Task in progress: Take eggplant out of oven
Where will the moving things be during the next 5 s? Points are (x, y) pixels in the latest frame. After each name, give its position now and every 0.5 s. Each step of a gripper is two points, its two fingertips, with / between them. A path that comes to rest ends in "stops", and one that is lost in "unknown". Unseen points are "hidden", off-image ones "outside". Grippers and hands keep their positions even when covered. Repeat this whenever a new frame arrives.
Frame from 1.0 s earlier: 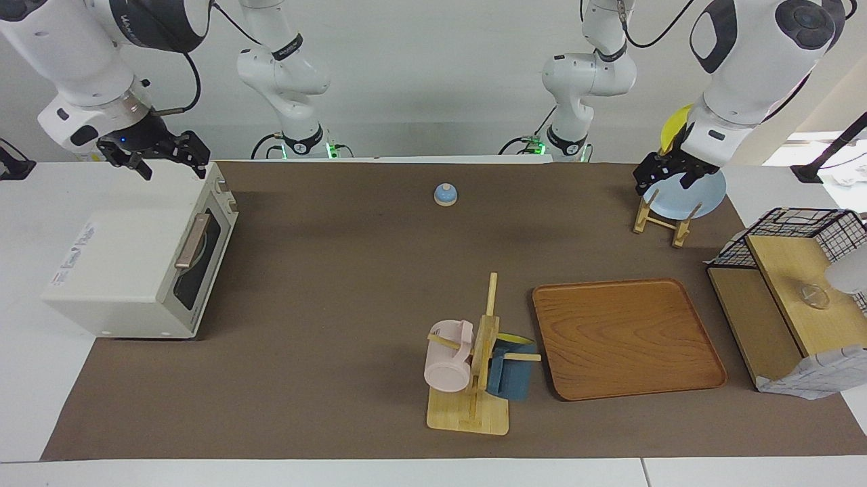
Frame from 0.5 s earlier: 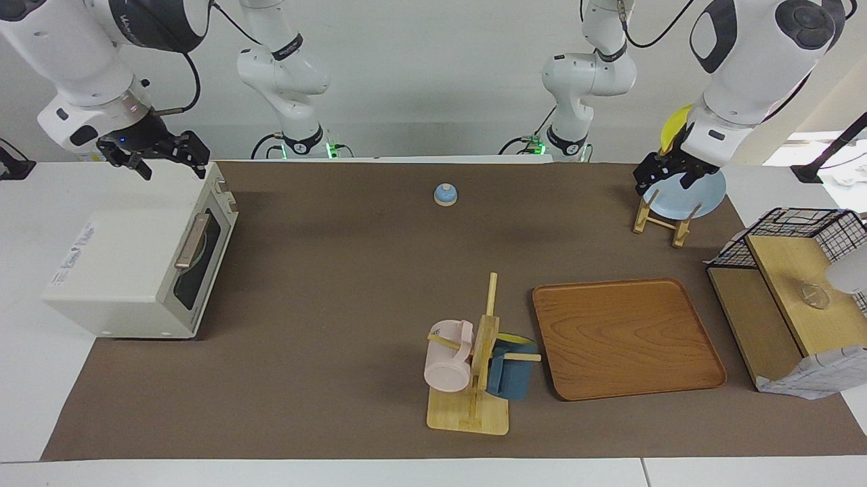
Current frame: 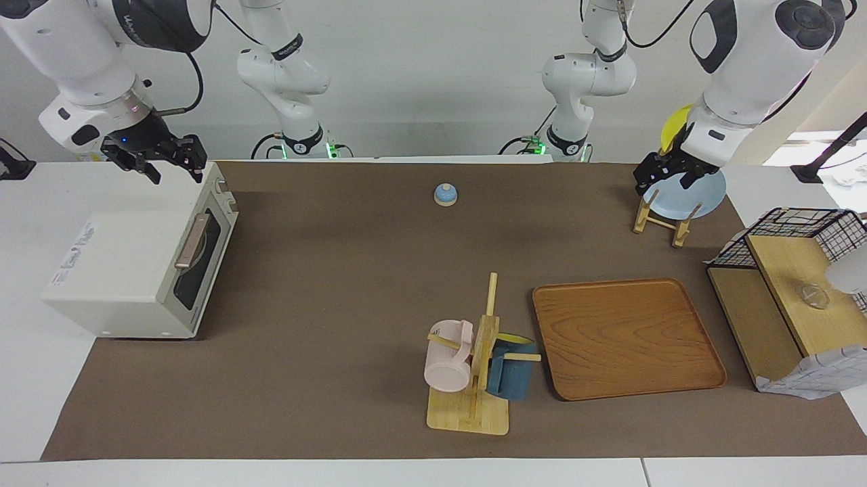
toaster oven door: (202, 258) (202, 258) (202, 258) (214, 264) (234, 273) (248, 279) stops
pale green plate: hidden hidden hidden hidden (196, 252) (210, 252) (210, 254) (210, 254) (231, 264) (312, 266) (411, 263)
dark eggplant: hidden hidden hidden hidden hidden (193, 269) (191, 273) (191, 273) (220, 289) (306, 289) (409, 280)
robot's left gripper: (642, 191)/(685, 183) (642, 191)/(685, 183) (642, 191)/(685, 183) (642, 191)/(685, 183) (642, 191)/(685, 183) (642, 191)/(685, 183) (642, 191)/(685, 183) (642, 191)/(685, 183) (642, 191)/(685, 183) (637, 190)/(680, 183) (678, 197)/(714, 185)
robot's right gripper: (159, 180)/(198, 180) (184, 223)/(186, 223) (188, 244)/(189, 244) (203, 248)/(203, 248) (279, 295)/(280, 295) (287, 280)/(303, 280) (234, 265)/(257, 266) (238, 264)/(252, 264) (259, 263)/(261, 263) (344, 250)/(345, 250) (448, 256)/(449, 256)

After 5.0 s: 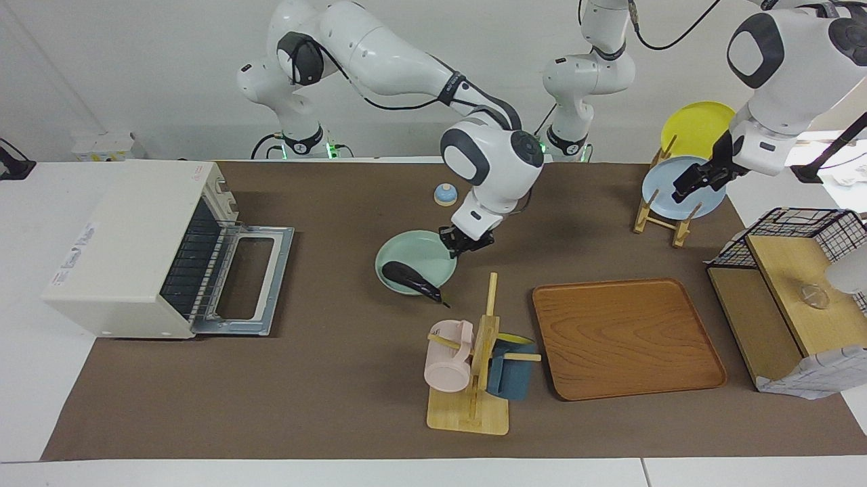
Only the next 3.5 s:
toaster oven door: (248, 279) (248, 279) (248, 279) (248, 279) (248, 279) (244, 277) (225, 269) (203, 258)
pale green plate: (415, 262) (452, 268) stops
dark eggplant: (412, 280) (450, 276) (469, 272) (476, 272) (478, 272) (488, 276) (537, 293) (612, 319)
robot's left gripper: (679, 197)/(716, 185) (697, 194)/(732, 181) (612, 238)/(642, 222) (471, 261)/(499, 247) (460, 273)/(488, 259) (465, 272)/(479, 265) (534, 284)/(550, 279) (595, 310)/(614, 306)
robot's right gripper: (451, 257)/(452, 257) (489, 264)/(491, 264) (434, 270)/(453, 271) (331, 279)/(331, 279) (295, 276)/(295, 276) (283, 276)/(283, 276) (251, 257)/(252, 257) (185, 234)/(203, 232)

